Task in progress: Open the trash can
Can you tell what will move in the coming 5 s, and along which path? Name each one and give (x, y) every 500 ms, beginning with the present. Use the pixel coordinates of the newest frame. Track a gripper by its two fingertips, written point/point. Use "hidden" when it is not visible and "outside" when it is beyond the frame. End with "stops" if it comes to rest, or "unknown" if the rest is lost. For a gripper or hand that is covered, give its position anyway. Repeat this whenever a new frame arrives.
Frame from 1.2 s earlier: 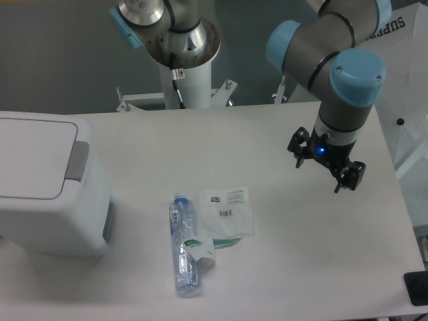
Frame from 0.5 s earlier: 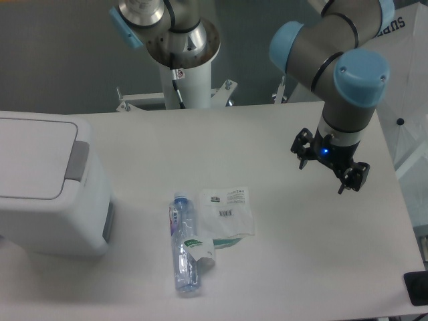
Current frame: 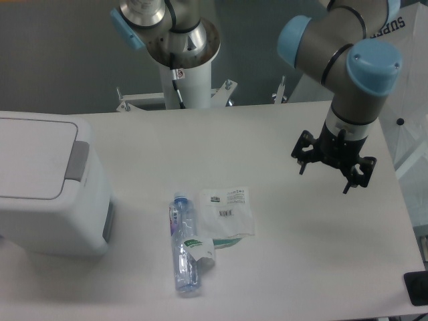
gripper: (346, 187)/(307, 168) (303, 196)/(257, 184) (216, 202)/(169, 189) (144, 171)/(94, 151) (122, 169)/(73, 148) (125, 177)/(77, 157) (129, 178)/(81, 159) (130, 178)/(83, 159) (129, 180)/(83, 161) (129, 177)/(82, 158) (188, 177)/(140, 163)

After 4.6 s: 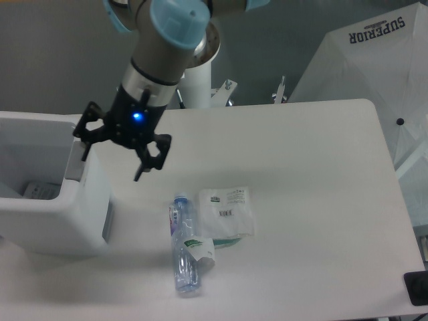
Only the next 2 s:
gripper: (131, 177)/(83, 157) (206, 184)/(159, 172) (257, 215)/(214, 206) (281, 220)/(239, 208) (326, 212)/(287, 193)

